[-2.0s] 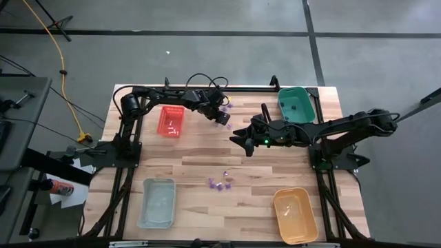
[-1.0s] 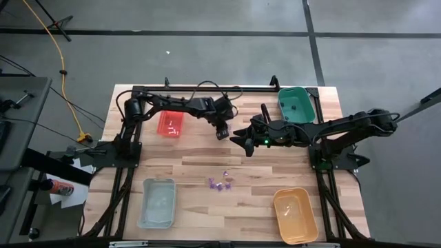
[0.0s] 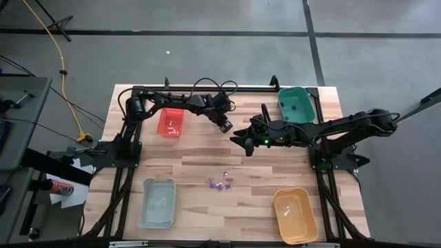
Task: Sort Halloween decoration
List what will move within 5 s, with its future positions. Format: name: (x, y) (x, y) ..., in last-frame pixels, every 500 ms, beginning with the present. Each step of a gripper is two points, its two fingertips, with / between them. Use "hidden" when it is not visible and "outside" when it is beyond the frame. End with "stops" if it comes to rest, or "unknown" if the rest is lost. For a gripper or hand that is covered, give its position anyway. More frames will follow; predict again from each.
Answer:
robot's left gripper: (225, 123)/(225, 123) (221, 127)/(221, 127) (215, 133)/(215, 133) (210, 123)/(210, 123) (207, 128)/(210, 132) (208, 132)/(211, 136) (208, 132)/(212, 136) (206, 134)/(209, 137) (207, 136)/(207, 137) (207, 136)/(207, 136) (206, 114)/(206, 114)

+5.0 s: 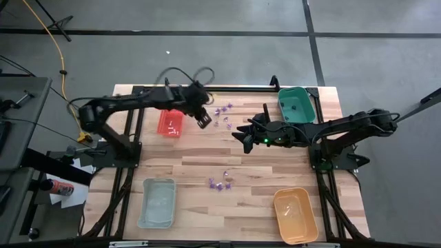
small white bone: hidden (198, 112) (190, 123) hidden hidden hidden hidden hidden hidden hidden hidden
robot's left gripper: (206, 114)/(206, 114) (198, 112)/(198, 112) (191, 124)/(191, 124) (187, 113)/(187, 113) (166, 113)/(166, 113) (167, 123)/(168, 123) (167, 125)/(169, 126) (178, 111)/(181, 112) (199, 111)/(199, 115) (204, 127)/(204, 131) (204, 124)/(205, 128)
robot's right gripper: (232, 133)/(236, 128) (229, 129)/(233, 122) (229, 127)/(232, 118) (229, 127)/(232, 119) (229, 125)/(233, 117) (229, 126)/(233, 119) (230, 127)/(234, 120) (230, 127)/(234, 120) (228, 125)/(232, 119) (228, 130)/(229, 121) (228, 130)/(229, 122)

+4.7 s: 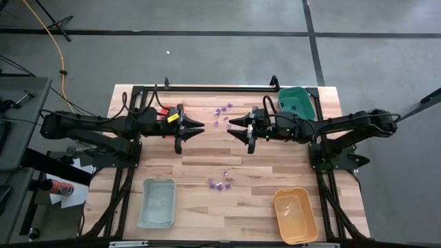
robot's left gripper: (204, 126)/(205, 130) (205, 112)/(206, 115) (213, 107)/(215, 109) (212, 112)/(215, 113) (216, 112)/(218, 114) (215, 115)/(217, 117) (211, 100)/(213, 102) (215, 115)/(217, 117) (214, 122)/(217, 124) (219, 125)/(222, 126) (212, 121)/(214, 123)

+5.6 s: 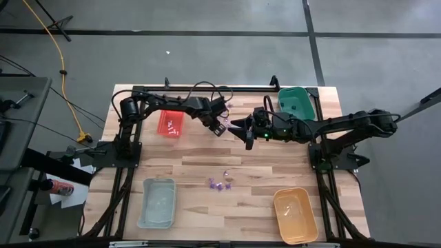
small white bone: hidden hidden hidden hidden hidden (207, 123) (205, 128) (198, 113) hidden hidden (169, 130)
robot's left gripper: (212, 125)/(214, 127) (211, 127)/(213, 128) (212, 128)/(212, 128) (213, 115)/(213, 115) (211, 104)/(211, 105) (208, 124)/(208, 124) (205, 129)/(205, 129) (198, 113)/(198, 113) (170, 117)/(170, 117) (167, 125)/(169, 126) (187, 116)/(190, 118)

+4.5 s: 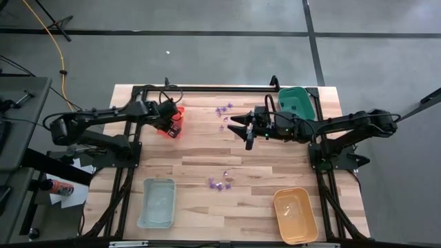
purple spider ring: (220, 187) (220, 187) (220, 187) hidden hidden hidden hidden hidden hidden (244, 191) (244, 191)
robot's left gripper: (167, 125)/(169, 126) (187, 116)/(190, 118) (200, 133)/(200, 136) (200, 135)/(200, 139) (200, 130)/(201, 134) (199, 125)/(200, 129) (199, 125)/(200, 128) (199, 125)/(200, 129) (199, 126)/(200, 129) (199, 125)/(200, 129) (202, 138)/(203, 141)
robot's right gripper: (228, 126)/(231, 118) (228, 126)/(230, 118) (228, 140)/(228, 131) (229, 148)/(229, 140) (223, 177)/(223, 170) (217, 192)/(217, 192) (221, 188)/(221, 188) (222, 190)/(222, 190) (238, 195)/(238, 195) (252, 187)/(252, 187) (240, 175)/(240, 175)

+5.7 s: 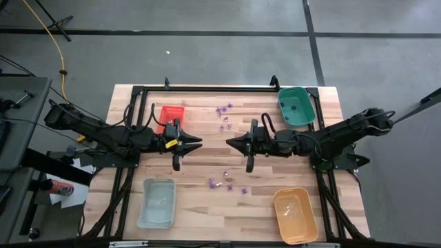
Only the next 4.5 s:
small white bone: (219, 184) (219, 184) (219, 184) hidden hidden hidden hidden hidden (199, 130) (197, 128)
robot's left gripper: (202, 141)/(202, 144) (209, 149)/(209, 153) (218, 177)/(219, 180) (218, 182)/(219, 185) (217, 183)/(218, 186) (216, 184)/(216, 184) (217, 165)/(217, 165) (210, 124)/(210, 124) (198, 131)/(198, 131) (197, 129)/(197, 129)
robot's right gripper: (227, 141)/(227, 141) (227, 141)/(227, 141) (237, 132)/(237, 132) (248, 125)/(248, 125) (250, 127)/(250, 127) (250, 127)/(250, 127) (251, 127)/(251, 127) (250, 131)/(250, 131) (242, 136)/(242, 136) (233, 139)/(233, 139)

